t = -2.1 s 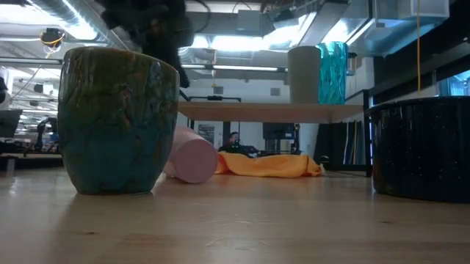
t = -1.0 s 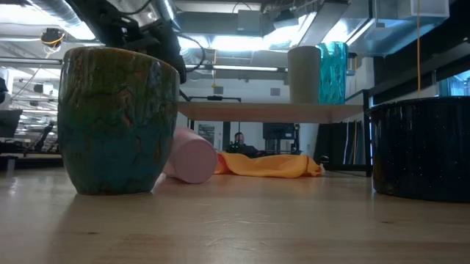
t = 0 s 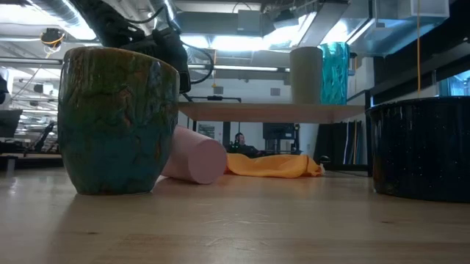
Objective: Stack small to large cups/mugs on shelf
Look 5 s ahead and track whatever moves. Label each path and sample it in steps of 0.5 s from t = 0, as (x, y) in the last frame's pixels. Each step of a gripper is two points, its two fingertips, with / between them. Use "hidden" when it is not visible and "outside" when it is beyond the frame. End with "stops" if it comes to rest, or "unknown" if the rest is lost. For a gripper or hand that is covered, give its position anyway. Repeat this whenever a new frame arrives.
pink ribbed cup: (192, 155) (192, 155) (196, 155) (198, 143) (197, 112) (196, 82) (218, 38) (204, 53) hidden hidden hidden
robot's left gripper: (170, 133)/(168, 123) (171, 132)/(169, 123) (172, 133)/(170, 124) (175, 126)/(175, 126) (181, 121)/(181, 121) (179, 61)/(179, 61) (195, 10)/(195, 10) (195, 31)/(195, 31) (140, 52)/(140, 52) (114, 42)/(114, 42) (90, 68)/(90, 68)
robot's right gripper: outside outside/(325, 1) outside/(325, 1) outside/(326, 1) outside/(331, 4) outside/(330, 8) outside outside outside outside outside

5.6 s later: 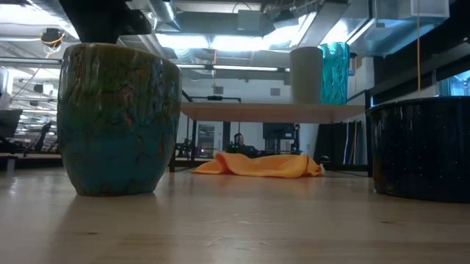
green-blue glazed mug: (119, 119) (119, 119) (119, 119) (119, 119) (119, 119) (119, 119) (119, 119) (119, 119) (119, 119) (119, 119) (152, 119)
robot's left gripper: (100, 68)/(100, 68) (110, 74)/(106, 73) (118, 76)/(113, 74) (121, 72)/(115, 69) (116, 64)/(108, 60) (113, 27)/(103, 23) outside outside outside outside (87, 99)/(87, 99)
robot's right gripper: outside outside outside outside outside outside outside outside (188, 14)/(209, 36) outside/(197, 22) outside

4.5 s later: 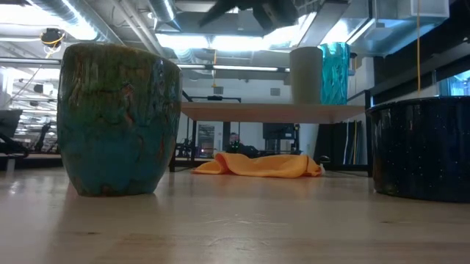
pink ribbed cup: hidden (98, 135) (104, 135) (111, 135) (118, 135) stops
green-blue glazed mug: (119, 119) (152, 119) (166, 121) (175, 124) (185, 126) (187, 127) (187, 127) (187, 126) (179, 126) (170, 126) (165, 125)
robot's left gripper: outside (87, 99)/(87, 99) (122, 108)/(121, 107) (107, 105)/(107, 104) (96, 43)/(96, 43) (82, 40)/(82, 40) (76, 36)/(76, 36) (82, 36)/(82, 36) (93, 42)/(93, 42) (94, 42)/(94, 42) (100, 51)/(100, 51)
robot's right gripper: outside/(197, 22) outside outside/(210, 2) outside (218, 7)/(219, 8) (193, 45)/(193, 46) (177, 70)/(177, 70) (183, 98)/(183, 98) (233, 115)/(233, 115) (214, 72)/(214, 72) (206, 37)/(207, 38)

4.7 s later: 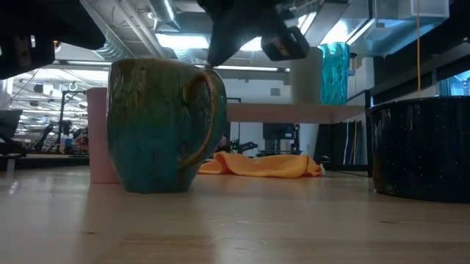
green-blue glazed mug: (165, 125) (165, 125) (196, 131) (206, 132) (214, 133) (214, 133) (214, 133) (214, 133) (214, 133) (217, 133) (232, 133)
robot's left gripper: (99, 44)/(99, 44) (107, 75)/(107, 75) (149, 92)/(149, 92) (167, 100)/(167, 100) (167, 21)/(168, 20) outside outside outside outside stops
robot's right gripper: (211, 59)/(211, 59) (201, 25)/(201, 26) (200, 25)/(201, 26) (201, 26)/(203, 27) outside/(176, 0) (236, 41)/(239, 47) (241, 34)/(240, 47) (237, 51)/(235, 64) (231, 85)/(228, 93) (229, 90)/(228, 93) (228, 92)/(228, 93)

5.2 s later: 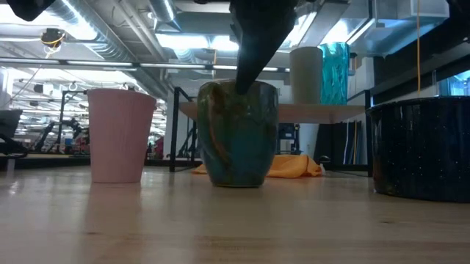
green-blue glazed mug: (237, 133) (250, 85) (258, 49) (254, 46) (255, 45) (259, 61) (261, 72) (262, 77) (264, 80) (261, 82) (261, 84)
robot's left gripper: outside outside outside (103, 8)/outside (107, 17)/(106, 6) (106, 19)/(104, 8) (104, 23)/(102, 13) (108, 27)/(107, 17) (112, 30)/(111, 20) stops
robot's right gripper: (238, 89)/(238, 89) (247, 31)/(247, 32) (266, 13)/(265, 14) (259, 16)/(259, 16) (262, 18)/(262, 18) (264, 37)/(264, 37) (266, 48)/(266, 48) (268, 52)/(267, 52) (273, 63)/(272, 63) (269, 52)/(268, 52) (268, 49)/(267, 49)

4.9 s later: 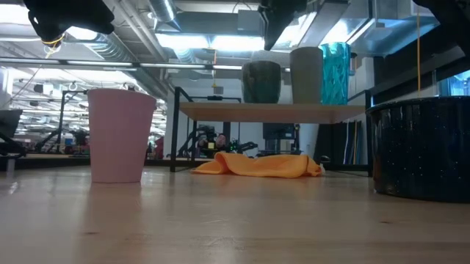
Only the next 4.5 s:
robot's left gripper: (112, 30)/(111, 21) outside (214, 37)/(217, 32) (241, 77)/(243, 73) (245, 100)/(247, 96) (246, 95)/(248, 92) (248, 94)/(249, 91) (247, 101)/(249, 98) (249, 102)/(251, 99) (252, 101)/(253, 98)
robot's right gripper: (268, 50)/(267, 49) (265, 22)/(265, 23) outside outside outside outside (230, 28)/(230, 29) (215, 57)/(215, 57) (221, 65)/(221, 65) (227, 67)/(227, 67)

